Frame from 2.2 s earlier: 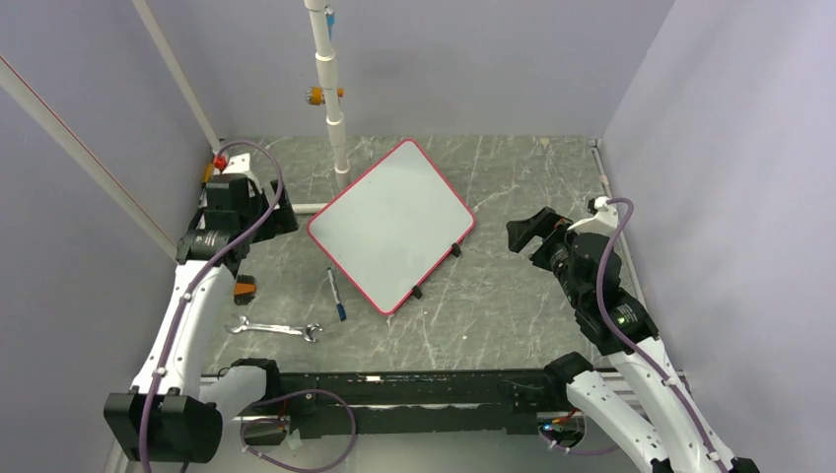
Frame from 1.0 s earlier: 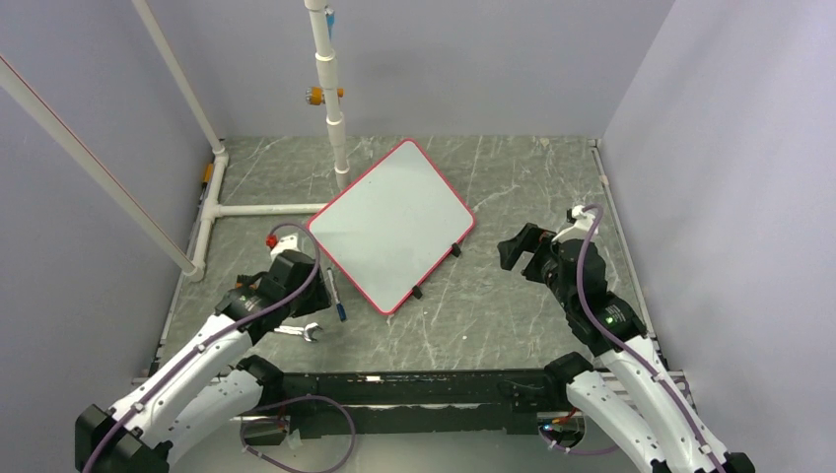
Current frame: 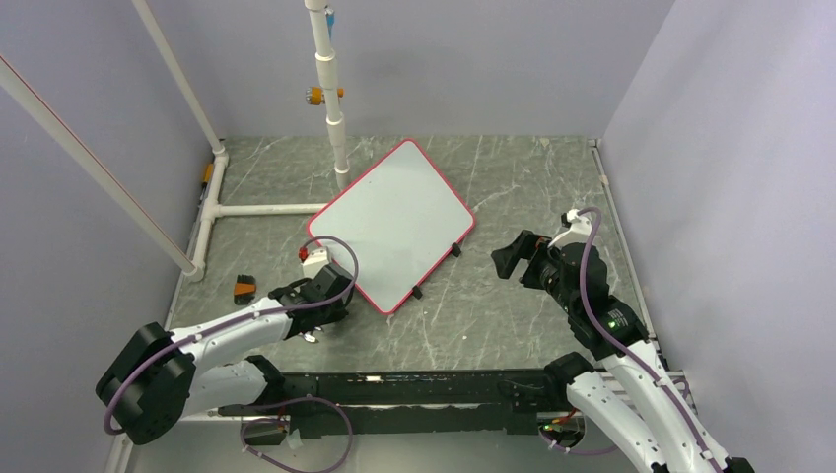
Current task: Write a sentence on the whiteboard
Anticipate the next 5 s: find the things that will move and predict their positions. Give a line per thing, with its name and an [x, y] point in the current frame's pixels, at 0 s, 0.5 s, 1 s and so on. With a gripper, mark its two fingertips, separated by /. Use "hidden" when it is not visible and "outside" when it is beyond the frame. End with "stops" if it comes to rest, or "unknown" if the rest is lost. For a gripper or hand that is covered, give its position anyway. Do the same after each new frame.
white marker: hidden hidden [315, 276] [299, 265] [337, 259] [395, 262] [435, 272] [440, 276] [436, 273] [433, 270] [430, 269]
blue marker cap: hidden hidden hidden hidden hidden [368, 285] [403, 286] [408, 291] [406, 288] [403, 284] [400, 282]
robot's left gripper: [336, 309]/[340, 308] [335, 308]/[335, 308] [320, 309]/[320, 309] [303, 295]/[303, 295] [313, 283]/[313, 283] [382, 278]/[382, 278] [407, 286]/[407, 286] [408, 289]/[408, 289] [404, 282]/[404, 282] stops
robot's right gripper: [494, 252]/[529, 259] [492, 257]/[527, 262] [473, 264]/[505, 263] [462, 269]/[489, 263] [449, 275]/[465, 264] [439, 277]/[448, 264] [435, 280]/[443, 265] [425, 288]/[431, 273] [424, 283]/[431, 271] [420, 277]/[424, 268] [417, 280]/[421, 273]

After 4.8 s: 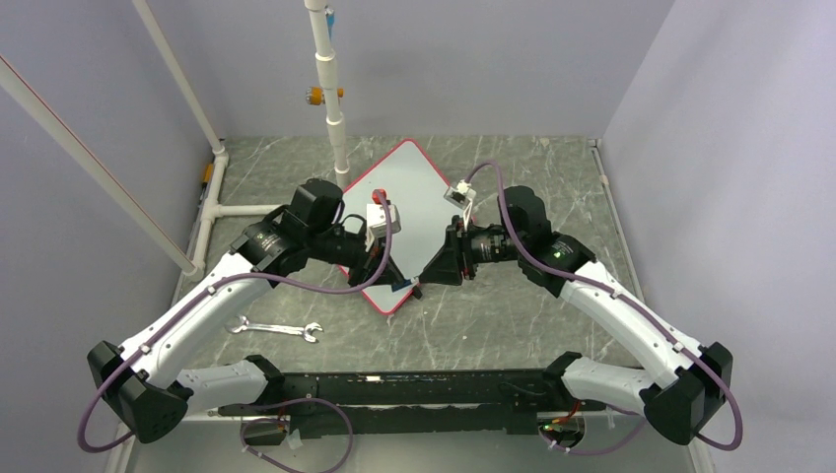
robot's left gripper: [403, 281]/[403, 281] [401, 277]/[401, 277] [400, 278]/[400, 278] [399, 282]/[399, 282] [399, 283]/[399, 283] [398, 282]/[398, 282] [396, 285]/[396, 285] [382, 251]/[394, 289] [386, 252]/[394, 285] [399, 273]/[401, 291] [403, 288]/[403, 289]

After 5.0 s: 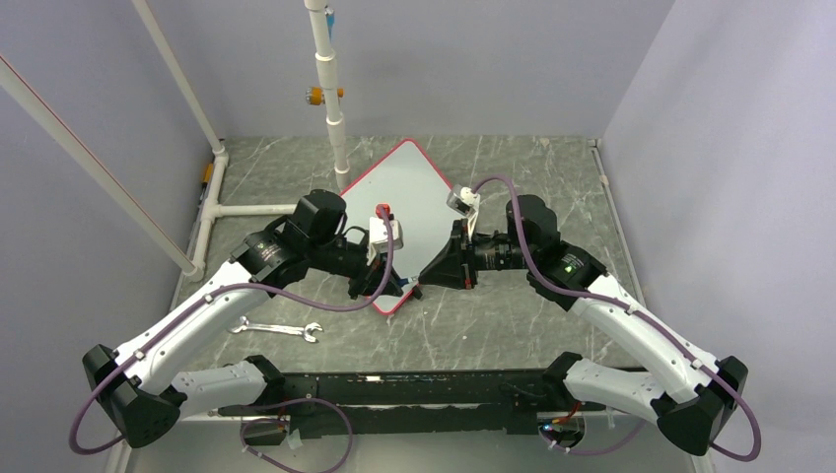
white marker: [431, 276] [438, 276] [450, 283] [488, 263] [552, 243] [561, 247] [550, 244] [537, 241] [525, 242] [519, 244] [519, 244]
blue marker cap: [401, 282] [408, 281] [398, 273] hidden hidden hidden hidden [461, 310] stops
robot's left gripper: [403, 289]/[403, 290] [407, 285]/[407, 286] [400, 279]/[400, 280] [406, 278]/[407, 279] [461, 314]/[462, 315] [465, 309]/[466, 309] [445, 305]/[462, 319] [410, 251]/[442, 278] [294, 175]/[336, 184] [321, 175]/[345, 180] [334, 187]/[345, 188]
robot's right gripper: [419, 278]/[419, 275] [425, 276]/[426, 274] [449, 283]/[450, 280] [487, 259]/[489, 257] [548, 239]/[551, 239] [559, 242]/[563, 242] [547, 240]/[550, 240] [531, 234]/[535, 234] [521, 235]/[524, 234] [514, 239]/[518, 239] [514, 240]/[517, 240]

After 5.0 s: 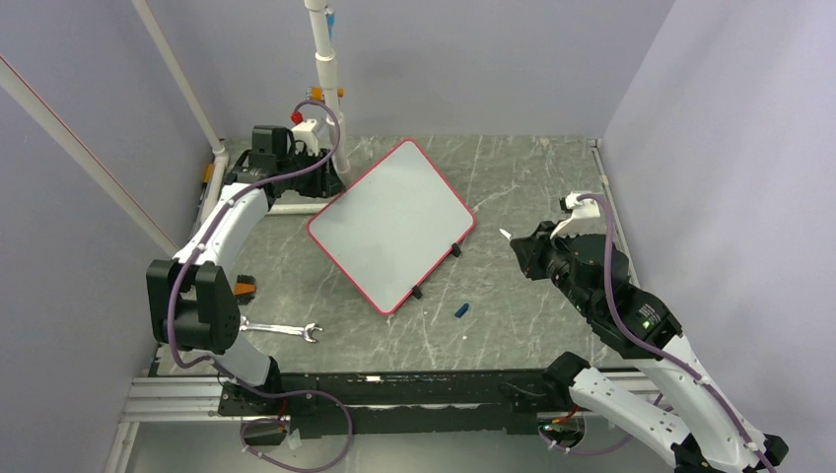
white marker: [519, 244] [520, 244] [520, 246] [515, 247] [504, 247] [484, 249] [465, 251] [444, 251] [409, 245] [391, 240] [386, 237]
red-framed whiteboard: [392, 226] [397, 226] [414, 231] [414, 231] [414, 231] [417, 231] [420, 230] stops
robot's left gripper: [333, 186]/[345, 188] [349, 194]/[351, 195] [367, 200]/[373, 203] [355, 208]/[369, 213] [364, 215]/[374, 216] [373, 215]/[373, 215] [382, 212]/[382, 212] stops
robot's right gripper: [514, 240]/[517, 240] [515, 240]/[519, 240] [516, 241]/[519, 241] [507, 242]/[511, 242] [500, 242]/[503, 242] [498, 242]/[501, 241] [473, 245]/[476, 244] [424, 247]/[427, 245] [387, 242]/[390, 240] [377, 239]/[380, 238] [376, 237]/[380, 235]

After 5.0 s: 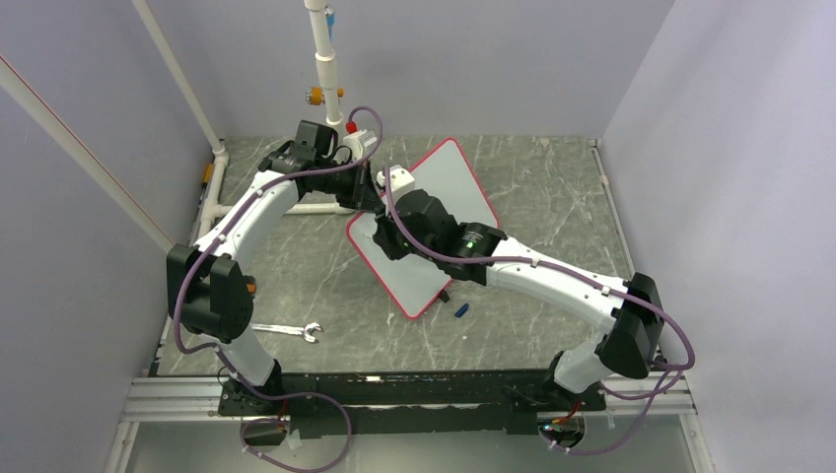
white marker: [385, 236] [393, 251] [399, 257] [392, 249] [391, 246] [394, 244] [394, 241] [389, 232] [393, 239] [404, 254] [412, 250]
robot's right gripper: [376, 237]/[380, 235] [382, 247]/[385, 246] [389, 257]/[392, 255] [382, 246]/[385, 245] [382, 245]/[385, 243] [385, 241]/[389, 240] [385, 236]/[388, 235] [379, 227]/[383, 226] [383, 233]/[387, 231] [395, 254]/[398, 252] [403, 250]/[406, 248]

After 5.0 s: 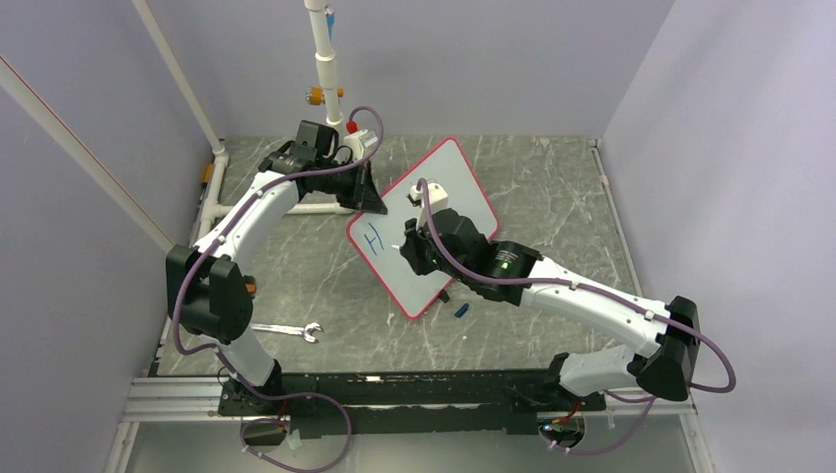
white marker: [413, 250] [424, 234] [415, 233] [406, 226] [404, 228] [407, 234] [408, 235] [407, 229] [408, 226] stops
robot's right gripper: [404, 248]/[407, 247] [414, 233]/[418, 231] [405, 232]/[408, 231] [397, 226]/[400, 225] [394, 228]/[397, 227] [397, 237]/[400, 236] [402, 234]/[405, 232] [398, 225]/[401, 223] [394, 228]/[397, 226] [407, 219]/[410, 217] [404, 223]/[408, 222]

